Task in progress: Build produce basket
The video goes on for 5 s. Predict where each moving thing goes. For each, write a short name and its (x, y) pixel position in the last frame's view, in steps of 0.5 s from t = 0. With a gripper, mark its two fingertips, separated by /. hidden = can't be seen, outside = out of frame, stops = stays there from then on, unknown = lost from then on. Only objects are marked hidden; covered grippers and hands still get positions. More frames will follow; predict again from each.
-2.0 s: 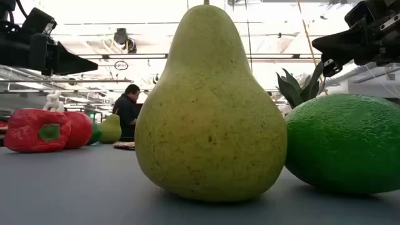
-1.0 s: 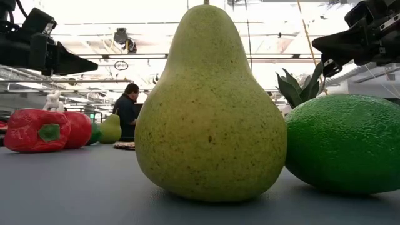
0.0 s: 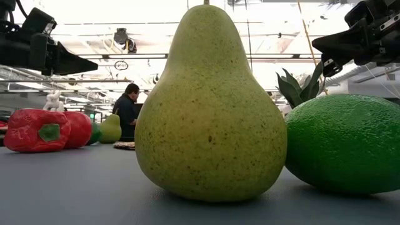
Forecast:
robot's left gripper: (99, 67)/(99, 66) (99, 67)/(99, 66) (99, 67)/(99, 66) (99, 53)/(100, 45) (100, 76)/(100, 69) (108, 77)/(110, 70) (107, 70)/(115, 64) (97, 79)/(108, 80) (114, 86)/(120, 87) (105, 84)/(116, 86) (98, 93)/(109, 96)
robot's right gripper: (315, 56)/(315, 56) (312, 40)/(312, 40) (309, 50)/(304, 55) (303, 27)/(293, 43) (298, 21)/(289, 36) (282, 43)/(286, 51) (280, 40)/(276, 54) (276, 44)/(276, 54) (298, 27)/(286, 45) (283, 48)/(281, 59) (277, 50)/(279, 58)

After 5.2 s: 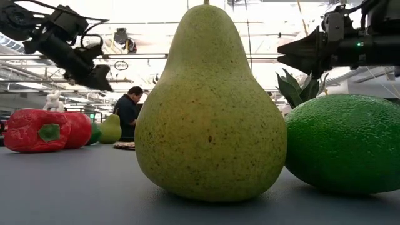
small green pear: (109, 129) (109, 129) (109, 129) (109, 129) (109, 129) (109, 129) (109, 129) (109, 129) (115, 124) (131, 111) hidden
robot's left gripper: (107, 89)/(116, 91) (120, 85)/(126, 87) (119, 105)/(123, 106) (122, 112)/(125, 113) (124, 108)/(127, 108) (122, 106)/(127, 106) (117, 111)/(123, 113) (118, 112)/(119, 113) (119, 111)/(119, 111) (139, 96)/(139, 96) (163, 64)/(163, 64)
robot's right gripper: (276, 50)/(276, 59) (276, 53)/(275, 62) (276, 49)/(276, 59) (278, 36)/(277, 48) (278, 33)/(277, 47) (276, 51)/(275, 63) (276, 53)/(275, 63) (275, 55)/(276, 64) (275, 56)/(276, 65) (275, 63)/(276, 73) (275, 67)/(277, 76)

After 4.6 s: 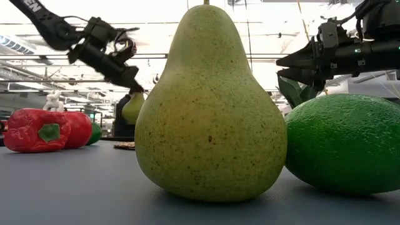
robot's left gripper: (145, 89)/(145, 89) (165, 62)/(165, 62) (187, 67)/(187, 67) (188, 92)/(188, 92) (181, 95)/(185, 96) (140, 88)/(146, 89) (112, 100)/(123, 102) (120, 104)/(135, 101) (125, 106)/(134, 104) (99, 116)/(106, 117) (84, 127)/(89, 130)
robot's right gripper: (275, 63)/(276, 73) (275, 66)/(277, 76) (275, 57)/(276, 68) (276, 54)/(275, 66) (276, 54)/(275, 66) (275, 60)/(276, 71) (275, 56)/(276, 67) (276, 52)/(276, 63) (274, 51)/(274, 61) (268, 57)/(269, 69) (267, 55)/(268, 68)

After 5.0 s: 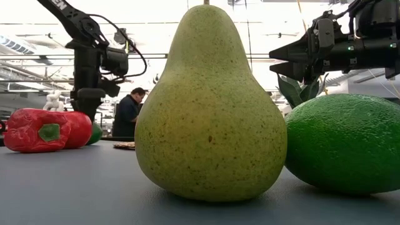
small green lime: (91, 133) (93, 133) (120, 106) (148, 79) hidden hidden hidden hidden hidden hidden hidden
robot's left gripper: (84, 127)/(89, 130) (81, 141)/(84, 146) (102, 123)/(107, 129) (147, 80)/(155, 85) (189, 83)/(195, 82) (191, 112)/(199, 113) (181, 90)/(188, 89) (127, 91)/(133, 90) (92, 111)/(99, 112) (113, 104)/(124, 87) (93, 107)/(108, 98)
robot's right gripper: (267, 55)/(268, 68) (266, 58)/(271, 71) (267, 56)/(272, 69) (267, 63)/(274, 73) (268, 48)/(275, 61) (269, 37)/(273, 53) (269, 35)/(272, 51) (262, 11)/(258, 29) (252, 17)/(249, 33) (251, 21)/(249, 38) (250, 36)/(250, 53)

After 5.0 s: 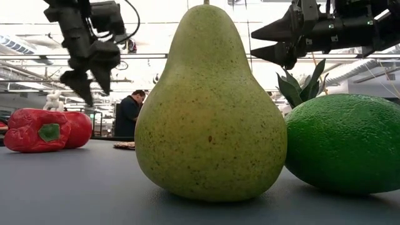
red apple: (74, 130) (74, 130) (72, 130) (72, 130) (72, 130) (72, 130) (65, 129) (60, 129) (115, 84) (174, 39) hidden
robot's left gripper: (93, 107)/(108, 98) (80, 118)/(99, 111) (76, 117)/(95, 112) (68, 117)/(88, 113) (72, 117)/(93, 110) (78, 119)/(97, 115) (61, 123)/(78, 124) (47, 135)/(65, 135) (92, 101)/(105, 100) (178, 42)/(188, 33) (200, 93)/(214, 89)
robot's right gripper: (250, 36)/(250, 53) (249, 48)/(253, 64) (249, 59)/(259, 70) (249, 72)/(262, 83) (247, 80)/(259, 92) (245, 82)/(254, 91) (243, 65)/(250, 77) (243, 64)/(250, 76) (243, 63)/(248, 77) (243, 57)/(247, 72) (243, 56)/(247, 71)

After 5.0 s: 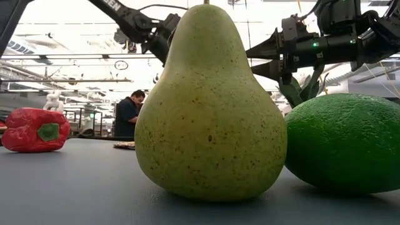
robot's left gripper: (200, 93)/(214, 89) (192, 100)/(204, 99) (191, 100)/(202, 100) (190, 102)/(202, 102) (192, 100)/(204, 100) (180, 75)/(193, 74) (164, 74)/(181, 74) (154, 85)/(172, 85) (132, 86)/(151, 84) (135, 72)/(152, 67) (134, 78)/(141, 70)
robot's right gripper: (243, 56)/(247, 71) (243, 59)/(247, 74) (243, 47)/(246, 64) (243, 42)/(246, 59) (243, 41)/(246, 59) (245, 73)/(250, 86) (244, 62)/(247, 78) (244, 59)/(247, 75) (247, 60)/(247, 78) (246, 57)/(246, 73) (245, 44)/(243, 62)

